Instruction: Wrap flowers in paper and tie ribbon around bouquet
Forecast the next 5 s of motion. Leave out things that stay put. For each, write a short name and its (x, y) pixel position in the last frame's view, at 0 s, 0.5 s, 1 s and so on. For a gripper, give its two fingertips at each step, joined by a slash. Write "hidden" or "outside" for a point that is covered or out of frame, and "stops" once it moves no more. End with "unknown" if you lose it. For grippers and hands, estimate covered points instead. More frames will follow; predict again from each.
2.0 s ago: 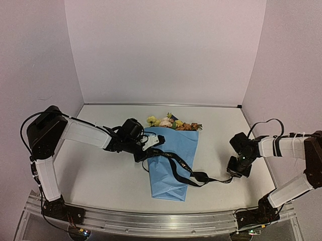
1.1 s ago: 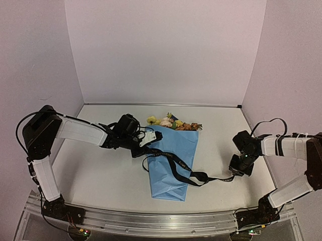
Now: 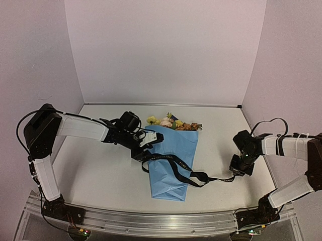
black printed ribbon: (184, 170) (184, 171) (184, 169) (181, 165) (177, 158) (174, 157) (175, 162) (176, 166) stops
robot's left gripper: (152, 148)/(153, 158) (152, 154)/(153, 163) (152, 156)/(152, 156) (138, 147)/(138, 147) (123, 144)/(123, 144) (96, 140)/(96, 140) (89, 141)/(95, 144) (100, 127)/(113, 134) (129, 144)/(133, 157) (137, 148)/(138, 162) (141, 155)/(141, 157)
robot's right gripper: (234, 174)/(235, 174) (234, 174)/(235, 174) (234, 173)/(235, 173) (236, 160)/(237, 160) (232, 135)/(232, 135) (240, 142)/(240, 142) (245, 151)/(247, 152) (227, 141)/(237, 147) (189, 165)/(197, 160) (184, 177)/(190, 166) (186, 180)/(190, 168)

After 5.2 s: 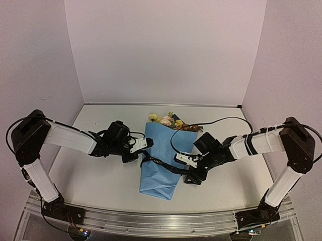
flower bouquet in blue paper: (167, 154) (165, 152) (164, 150) (163, 149) (166, 144) (165, 140) (162, 141) (163, 146) (165, 151) stops
black printed ribbon: (176, 166) (172, 164) (169, 161) (167, 158) (164, 153) (164, 150) (164, 151) (175, 160) (186, 168) stops
robot's left gripper: (141, 152)/(141, 152) (140, 149)/(140, 149) (139, 145)/(139, 145) (134, 145)/(135, 145) (124, 149)/(124, 149) (110, 142)/(111, 142) (105, 141)/(105, 141) (112, 147)/(112, 147) (126, 152)/(126, 152) (129, 151)/(129, 151) (128, 147)/(128, 148)
robot's right gripper: (185, 182)/(190, 169) (178, 175)/(182, 163) (179, 166)/(182, 160) (185, 160)/(185, 160) (209, 157)/(209, 157) (228, 161)/(228, 161) (234, 165)/(234, 165) (238, 179)/(238, 179) (228, 183)/(238, 178) (180, 164)/(189, 157) (146, 165)/(155, 157)

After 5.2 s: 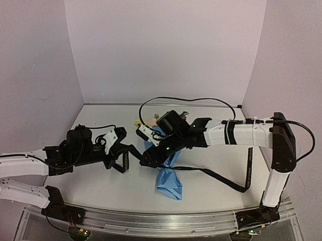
black printed ribbon: (186, 168) (186, 168) (187, 168) (188, 169) (188, 170) (188, 171) (188, 171) (188, 171) (188, 171) (187, 171) (179, 170)
robot's left gripper: (128, 147)/(128, 148) (128, 147)/(128, 147) (131, 152)/(131, 152) (153, 154)/(153, 154) (167, 168)/(167, 168) (171, 172)/(171, 174) (176, 171)/(175, 174) (180, 164)/(177, 178) (180, 159)/(178, 176) (177, 155)/(177, 172) (164, 139)/(168, 155)
robot's right gripper: (141, 164)/(150, 155) (137, 161)/(143, 156) (149, 159)/(150, 159) (173, 166)/(173, 166) (182, 173)/(185, 170) (200, 175)/(214, 167) (222, 173)/(238, 172) (229, 173)/(246, 175) (238, 178)/(253, 184) (244, 186)/(250, 189) (231, 160)/(231, 160)

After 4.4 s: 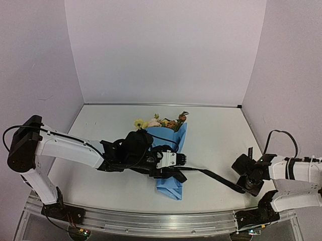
black printed ribbon: (188, 171) (181, 171) (172, 166) (170, 165) (170, 165) (169, 161) (164, 158) (162, 158) (162, 158) (160, 160) (159, 164)
robot's left gripper: (178, 156)/(178, 173) (167, 143)/(170, 160) (161, 127)/(164, 143) (170, 131)/(170, 147) (175, 138)/(175, 144) (172, 121)/(173, 121) (158, 120)/(158, 121) (154, 120)/(154, 120) (153, 123)/(153, 123) (149, 128)/(149, 128) (149, 156)/(149, 156)
robot's right gripper: (242, 185)/(252, 190) (239, 171)/(239, 171) (190, 134)/(190, 134) (181, 139)/(181, 139) (177, 138)/(177, 138) (188, 150)/(196, 144) (183, 179)/(189, 174) (176, 179)/(181, 174) (180, 184)/(185, 178) (186, 181)/(186, 181) (183, 161)/(183, 161)

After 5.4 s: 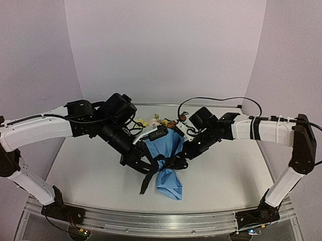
black printed ribbon: (158, 167) (167, 166) (172, 170) (172, 175) stops
robot's left gripper: (156, 168)/(156, 168) (188, 156)/(188, 156) (195, 171)/(195, 173) (191, 176)/(196, 186) (174, 157)/(180, 166) (166, 156)/(171, 166) (166, 159)/(171, 169) (165, 156)/(170, 164) (166, 155)/(170, 161) (167, 158)/(168, 158) (161, 158)/(161, 158)
robot's right gripper: (182, 156)/(182, 156) (180, 154)/(180, 154) (182, 156)/(182, 156) (185, 159)/(185, 159) (182, 155)/(182, 155) (172, 151)/(172, 151) (168, 151)/(168, 151) (167, 151)/(167, 151) (166, 152)/(166, 152) (165, 151)/(168, 153) (183, 166)/(192, 165)

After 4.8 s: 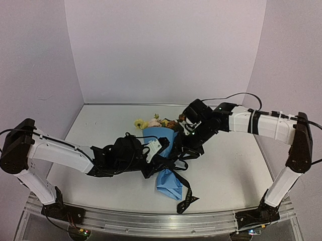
robot's left gripper: (164, 160)/(165, 160) (160, 156)/(160, 157) (159, 158)/(159, 158) (158, 156)/(158, 157) (156, 160)/(156, 160) (158, 163)/(158, 164) (168, 184)/(168, 186) (164, 169)/(168, 180) (162, 155)/(167, 160) (161, 156)/(166, 162) (163, 161)/(163, 162)
robot's right gripper: (170, 156)/(179, 159) (186, 179)/(194, 176) (182, 180)/(185, 179) (188, 172)/(188, 172) (177, 165)/(177, 165) (173, 161)/(174, 161) (173, 159)/(173, 159) (171, 158)/(171, 158) (170, 159)/(170, 159) stops

